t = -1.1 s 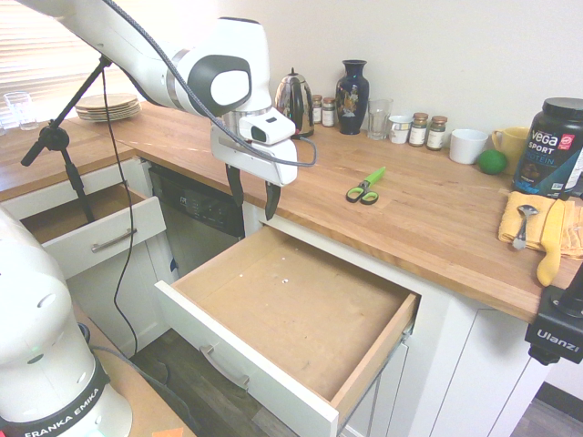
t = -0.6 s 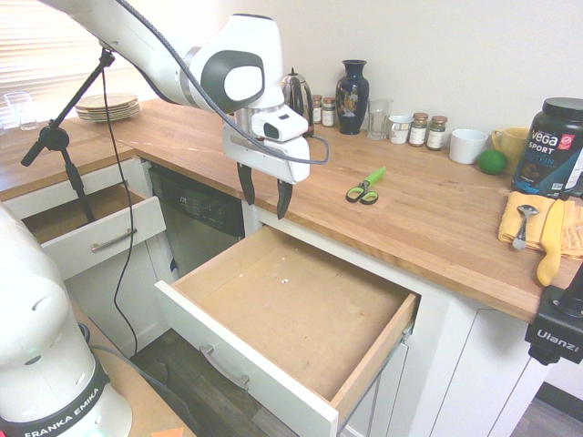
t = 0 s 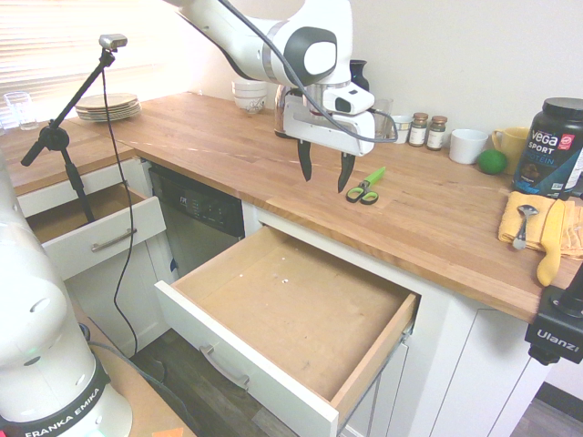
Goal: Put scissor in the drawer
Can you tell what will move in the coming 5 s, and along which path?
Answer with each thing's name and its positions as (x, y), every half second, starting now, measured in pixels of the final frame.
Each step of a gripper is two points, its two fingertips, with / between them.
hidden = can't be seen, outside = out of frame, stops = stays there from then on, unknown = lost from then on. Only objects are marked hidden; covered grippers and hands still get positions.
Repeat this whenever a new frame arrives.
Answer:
green and black scissors: (366, 188) (366, 188) (366, 188) (366, 188) (366, 188) (365, 188) (364, 189) (363, 186) (363, 177) (360, 159) (343, 166)
gripper: (336, 191)/(307, 180) (370, 177)/(342, 168) (381, 168)/(354, 160) (380, 181)/(354, 173) (377, 189)/(352, 180) (376, 189)/(352, 180) (372, 188)/(357, 182) (367, 185)/(363, 183) (367, 171)/(365, 171) (365, 156)/(363, 156) (352, 147)/(350, 147)

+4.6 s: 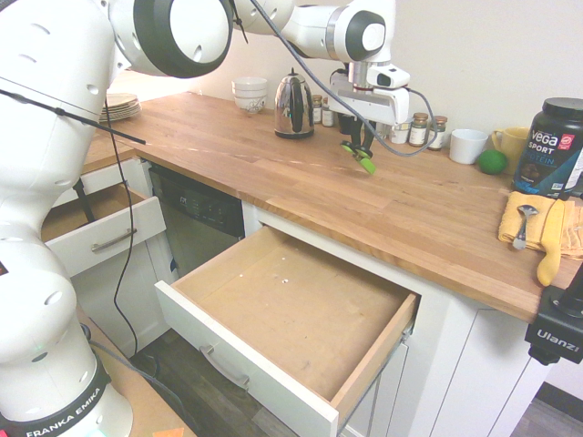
green and black scissors: (360, 156) (338, 169) (317, 182) (297, 197) (285, 222) (287, 258) (296, 294) (297, 310) (297, 315) (298, 320) (300, 326)
gripper: (363, 153)/(361, 153) (347, 147)/(345, 146) (317, 172)/(315, 171) (303, 191)/(301, 190) (287, 216)/(285, 216) (291, 256)/(289, 255) (302, 286)/(300, 285) (301, 297)/(299, 296) (301, 302)/(299, 301) (302, 302)/(300, 301) (310, 301)/(297, 293)

